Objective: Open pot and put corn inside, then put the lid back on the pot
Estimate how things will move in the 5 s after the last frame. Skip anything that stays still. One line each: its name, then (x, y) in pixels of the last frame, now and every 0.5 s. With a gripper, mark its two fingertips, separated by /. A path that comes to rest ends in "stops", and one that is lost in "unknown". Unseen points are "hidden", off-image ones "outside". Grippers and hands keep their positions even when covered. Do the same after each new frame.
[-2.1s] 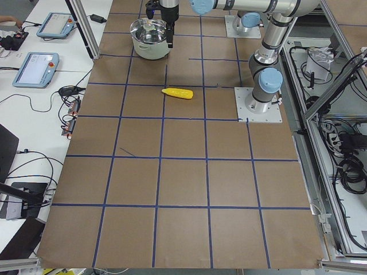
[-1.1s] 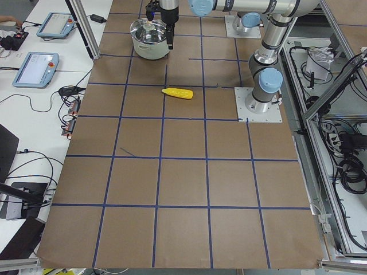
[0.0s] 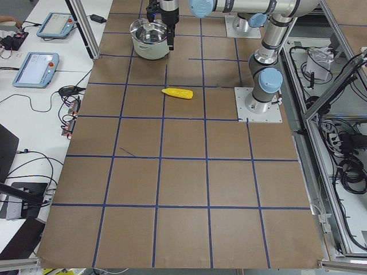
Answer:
yellow corn cob: (178, 93) (178, 93) (178, 93) (178, 93) (178, 93) (178, 93) (178, 93) (178, 93) (177, 91) (173, 84) (169, 78)
glass pot lid: (149, 30) (149, 30) (149, 30) (149, 27) (150, 13) hidden hidden hidden hidden hidden hidden
robot's left gripper: (172, 50)/(173, 39) (171, 50)/(172, 38) (171, 50)/(172, 38) (171, 50)/(172, 38) (171, 50)/(172, 38) (174, 57)/(176, 45) (178, 81)/(180, 70) (178, 95)/(181, 84) (178, 99)/(181, 89) (179, 97)/(180, 93) (172, 85)/(173, 81)
robot's right gripper: (150, 22)/(151, 14) (148, 28)/(149, 20) (147, 30)/(148, 23) (149, 27)/(149, 22) (150, 13)/(151, 8) outside outside outside stops

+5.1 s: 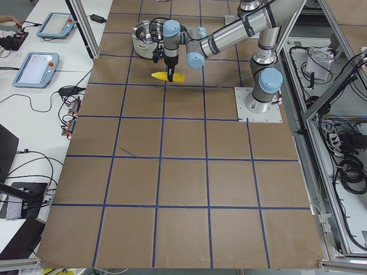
yellow corn cob: (169, 77) (158, 50) (150, 32) (147, 29) (148, 32) (149, 36) (150, 40) stops
robot's left gripper: (171, 82)/(172, 78) (160, 52)/(161, 47) (150, 36)/(151, 33) (148, 33)/(149, 30) (150, 38)/(151, 32) (147, 35)/(148, 24) (148, 42)/(150, 30) (174, 54)/(175, 43) (171, 50)/(172, 38) (158, 44)/(159, 31) (157, 49)/(158, 37)
robot's right gripper: outside outside outside outside outside outside outside (154, 17)/(154, 12) (150, 25)/(150, 20) stops

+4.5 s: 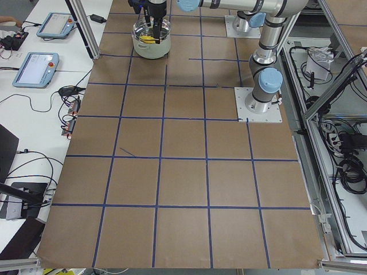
robot's left gripper: (158, 44)/(159, 31) (157, 50)/(158, 37) (158, 51)/(159, 38) (162, 52)/(163, 39) (162, 54)/(162, 41) (162, 53)/(162, 40) (162, 52)/(162, 39) (162, 52)/(162, 39) stops
robot's right gripper: (150, 27)/(150, 22) (150, 28)/(150, 23) (149, 28)/(149, 24) (149, 29)/(149, 24) (149, 28)/(148, 24) (147, 28)/(146, 18) (146, 17)/(146, 8) outside outside outside outside

